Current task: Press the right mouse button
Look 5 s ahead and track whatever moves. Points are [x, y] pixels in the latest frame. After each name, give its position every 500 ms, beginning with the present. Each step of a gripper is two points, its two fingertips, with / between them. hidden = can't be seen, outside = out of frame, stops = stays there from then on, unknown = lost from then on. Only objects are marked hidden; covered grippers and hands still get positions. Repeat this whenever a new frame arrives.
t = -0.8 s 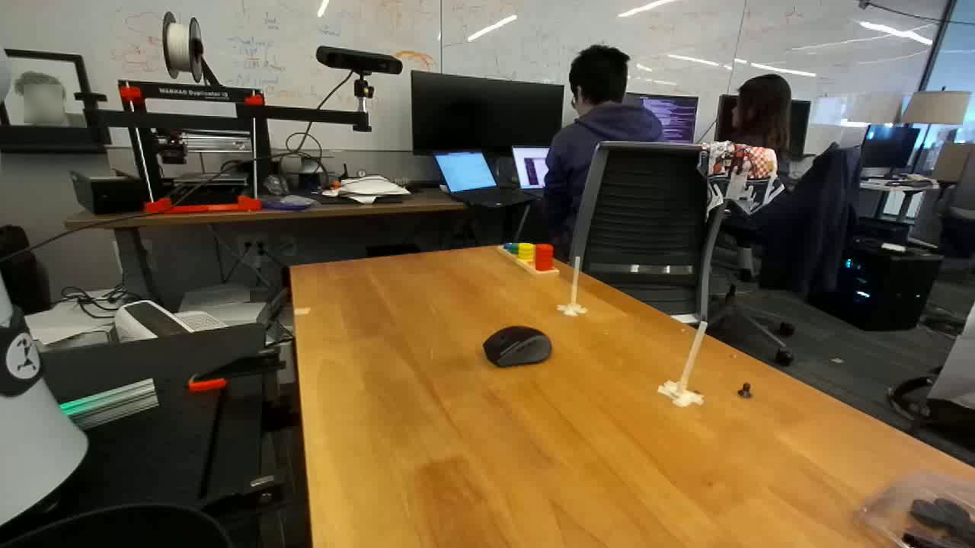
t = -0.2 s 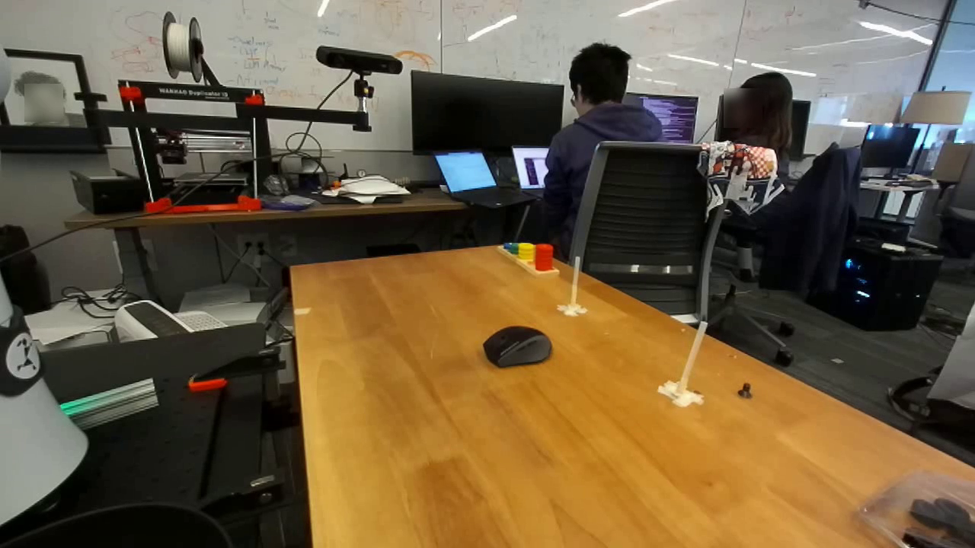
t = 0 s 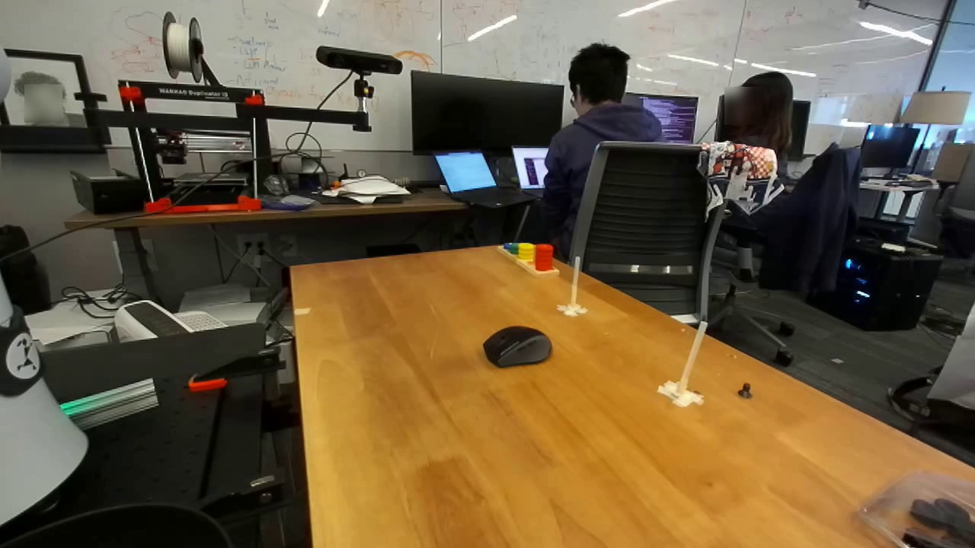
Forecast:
gripper: outside outside [458, 73]/[407, 92] [508, 173]/[454, 166] [507, 272]/[460, 248] [507, 319]/[463, 296] [512, 353]/[470, 329] [509, 351]/[474, 332] [502, 339]/[491, 334] [503, 341]/[502, 341] [510, 342]/[510, 342]

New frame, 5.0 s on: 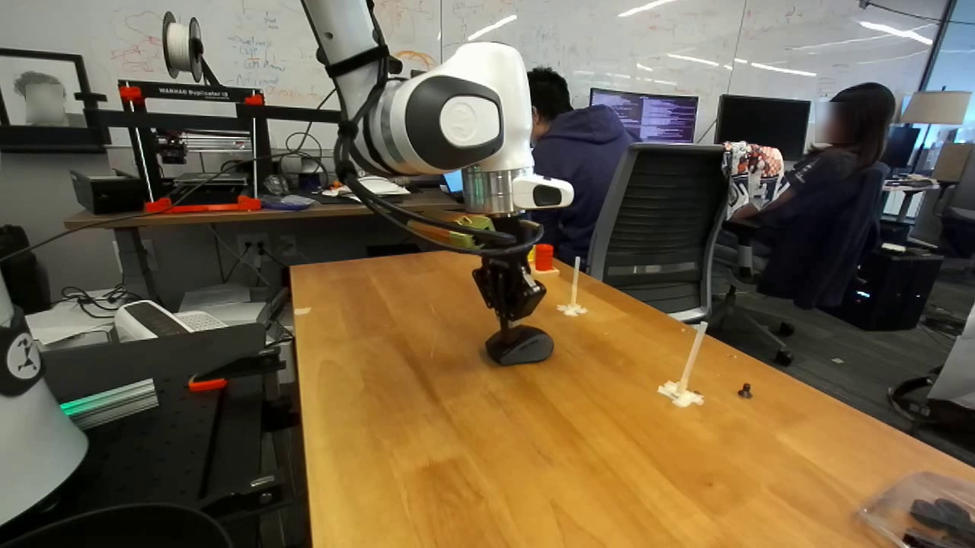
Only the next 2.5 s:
gripper: [510, 342]/[510, 342] [516, 340]/[515, 340] [525, 332]/[524, 332] [541, 302]/[541, 302] [552, 268]/[552, 267] [575, 244]/[570, 242]

